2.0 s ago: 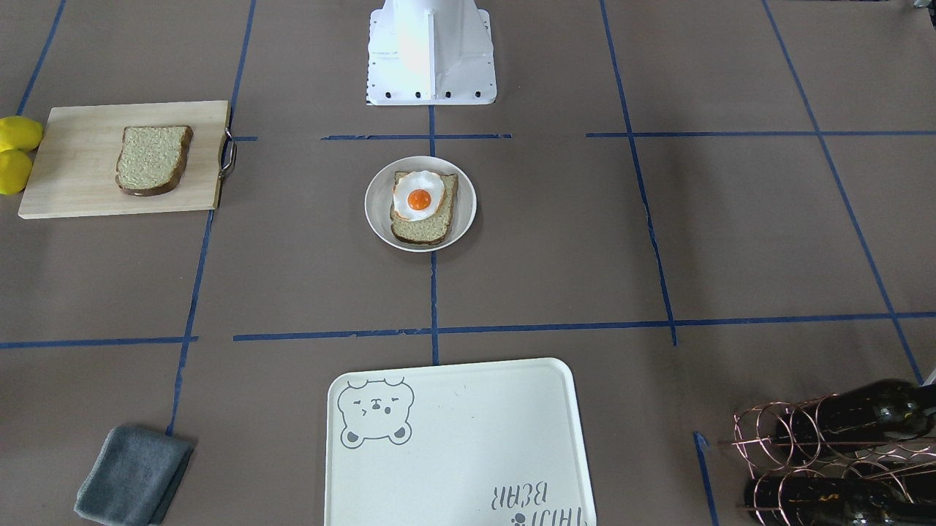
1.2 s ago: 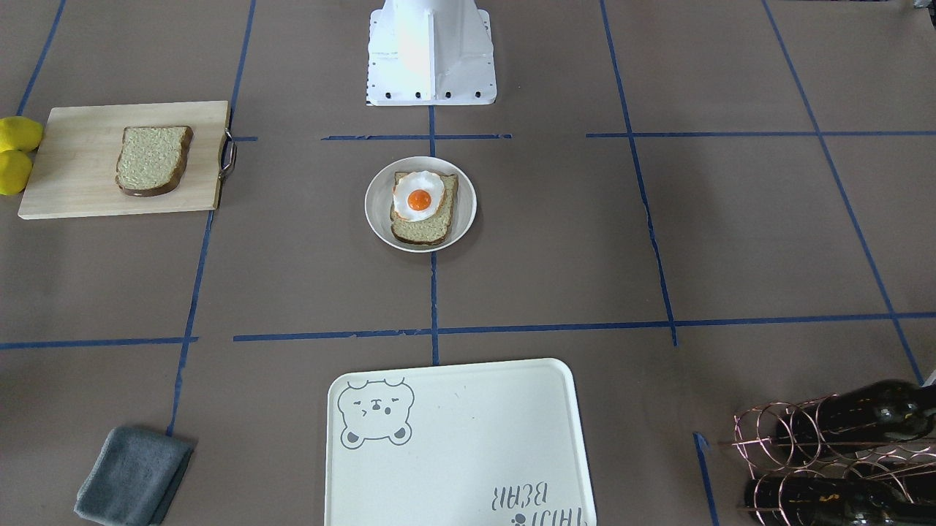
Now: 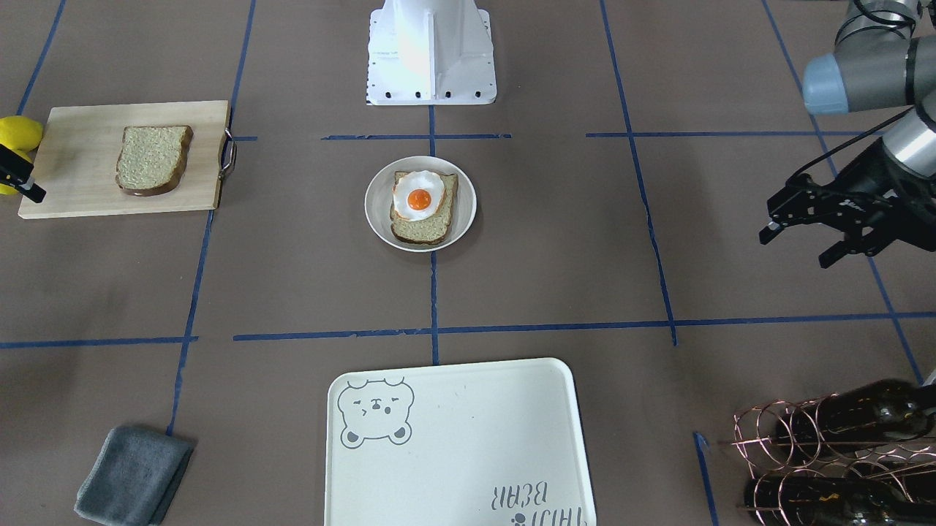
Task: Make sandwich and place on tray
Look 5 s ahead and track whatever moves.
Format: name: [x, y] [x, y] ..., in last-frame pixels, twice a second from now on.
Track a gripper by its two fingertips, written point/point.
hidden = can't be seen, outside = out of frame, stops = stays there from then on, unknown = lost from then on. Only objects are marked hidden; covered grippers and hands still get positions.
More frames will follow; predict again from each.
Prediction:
plain bread slice: [154, 159] [154, 159] [154, 159] [154, 159] [154, 159] [150, 158] [152, 158] [162, 159] [175, 157] [191, 153] [239, 165]
robot's left gripper: [816, 264]/[761, 241] [698, 246]/[650, 228] [660, 238]/[613, 221] [657, 238]/[610, 220] [656, 238]/[609, 219] [656, 238]/[609, 219] [656, 238]/[609, 219] [651, 237]/[604, 218] [633, 233]/[586, 214] [596, 230]/[549, 212] [564, 223]/[519, 203]
robot's right gripper: [42, 199]/outside [85, 159]/[39, 164] [139, 159]/[93, 162] [152, 156]/[106, 158] [145, 157]/[101, 158] [139, 160]/[112, 161] [133, 160]/[125, 161] [139, 158]/[133, 158] [145, 154]/[144, 154] [158, 147]/[157, 148] [193, 151]/[192, 151]

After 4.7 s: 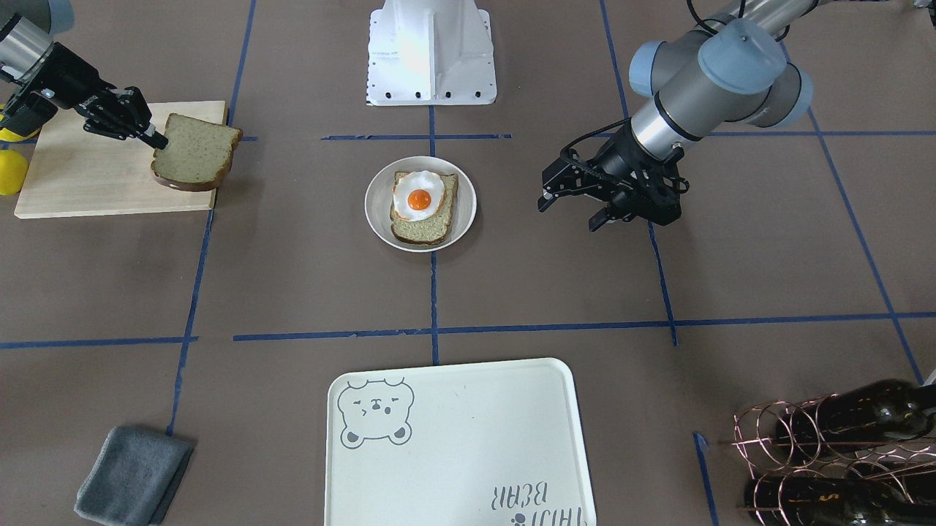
plain bread slice: [196, 152] [261, 171] [325, 190] [384, 194] [428, 192] [427, 196] stops
robot's left gripper: [586, 228]/[539, 209] [552, 219]/[508, 199] [542, 217]/[499, 197] [542, 218]/[499, 199] [542, 218]/[499, 199] [542, 219]/[499, 200] [524, 223]/[482, 205] [500, 217]/[477, 207] [487, 217]/[465, 209] [480, 216]/[461, 208] [477, 216]/[460, 210]
robot's right gripper: [166, 147]/[165, 147] [212, 156]/[211, 157] [289, 187]/[288, 187] [373, 186]/[372, 187] [401, 188]/[400, 188] [398, 193]/[397, 193] [398, 200]/[377, 206] [384, 196]/[345, 207] [364, 191]/[324, 204] [358, 190]/[318, 203] [354, 187]/[315, 200]

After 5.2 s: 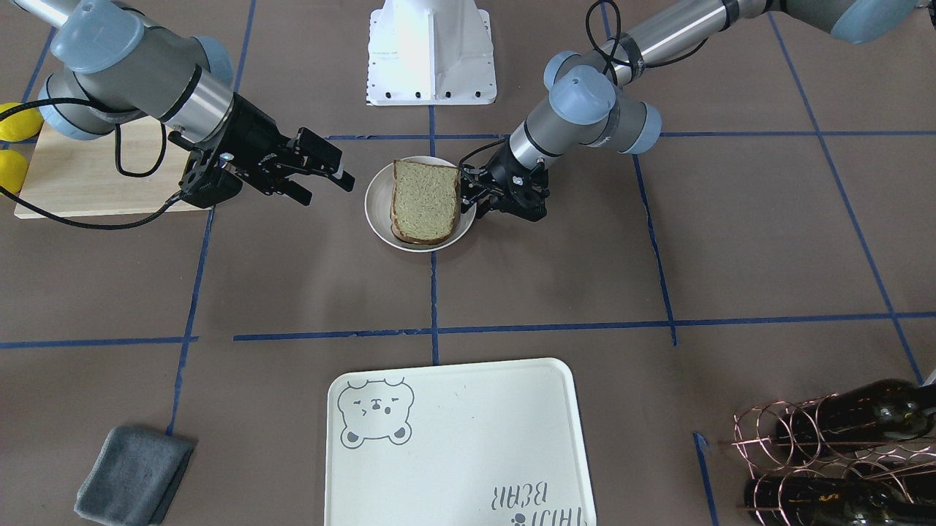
plain bread slice: [426, 200] [425, 201] [427, 227] [431, 274] [436, 321] [450, 376] [472, 421] [484, 452] [475, 449] stops
white round plate: [420, 203] [417, 202] [417, 228] [421, 276] [424, 324] [438, 381] [459, 427] [471, 459] [464, 454] stops
bread slice with egg topping: [423, 207] [420, 207] [420, 233] [424, 280] [427, 327] [441, 383] [461, 427] [473, 457] [465, 452] stops
fried egg: hidden hidden hidden hidden [420, 339] [433, 380] [454, 427] [467, 457] [456, 445] stops
robot's left gripper: [474, 216]/[457, 210] [466, 213]/[462, 211] [466, 213]/[464, 212] [465, 226]/[463, 226] [471, 288]/[469, 288] [496, 361]/[494, 362] [515, 410]/[513, 412] [510, 414]/[508, 415] [509, 403]/[492, 415] [517, 398]/[492, 413] [527, 365]/[499, 380]
robot's right gripper: [351, 187]/[312, 201] [344, 189]/[305, 202] [324, 184]/[286, 196] [281, 172]/[245, 184] [265, 168]/[230, 180] [264, 171]/[228, 183] [262, 173]/[226, 185] [256, 176]/[221, 187] stops

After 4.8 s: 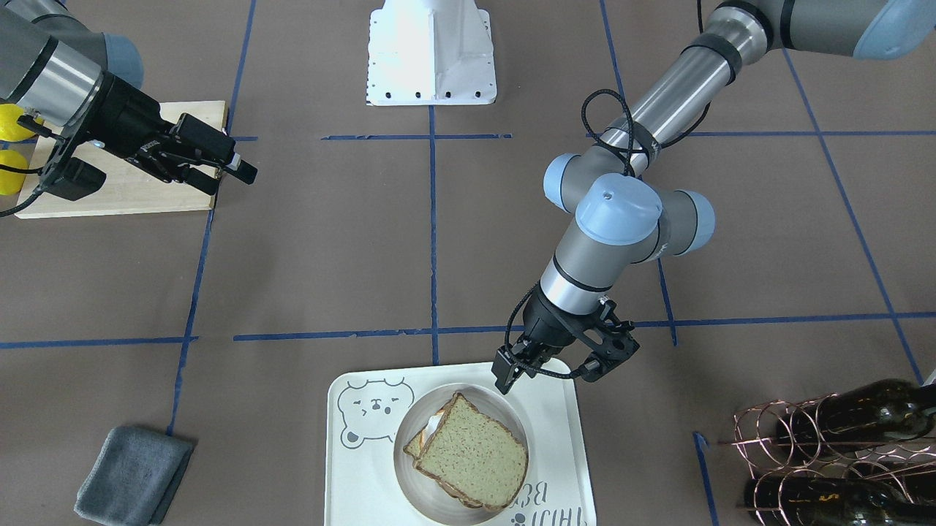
robot's left gripper: [525, 378]/[500, 393] [547, 339]/[514, 354] [637, 298]/[585, 304] [800, 307]/[736, 302] outside/[892, 281] outside outside outside outside outside outside
robot's right gripper: [253, 179]/[218, 189] [233, 178]/[199, 189] [188, 188]/[155, 198] [115, 213]/[70, 222] [11, 210]/outside outside outside outside outside outside outside

